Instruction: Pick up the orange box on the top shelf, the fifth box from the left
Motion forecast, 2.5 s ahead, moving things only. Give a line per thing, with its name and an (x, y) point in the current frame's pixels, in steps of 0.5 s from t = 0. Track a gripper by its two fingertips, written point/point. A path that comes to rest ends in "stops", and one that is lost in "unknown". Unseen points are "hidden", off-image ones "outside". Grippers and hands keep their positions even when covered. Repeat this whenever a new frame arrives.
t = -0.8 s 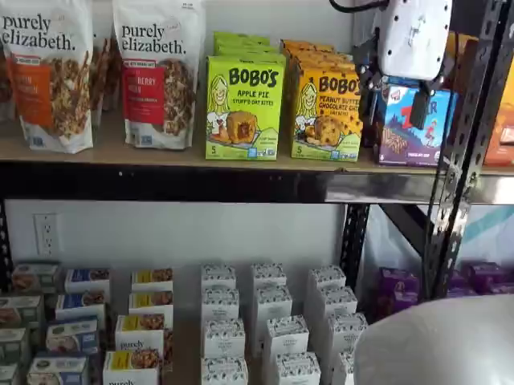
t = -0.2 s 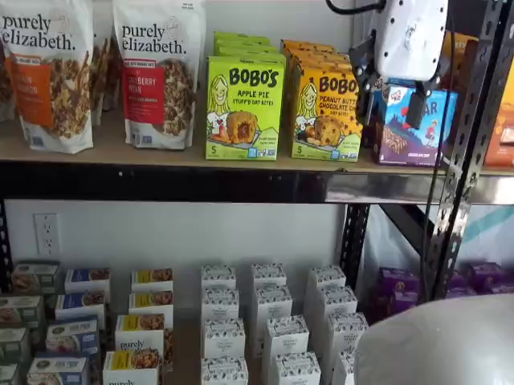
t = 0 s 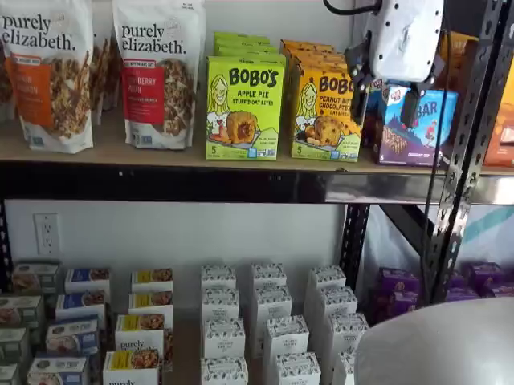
robot gripper: (356, 120)/(406, 126) (338, 107)/(385, 111) (319, 88)/(364, 92) (310, 73)/(355, 77) (312, 66)/(356, 69) (312, 64)/(357, 67)

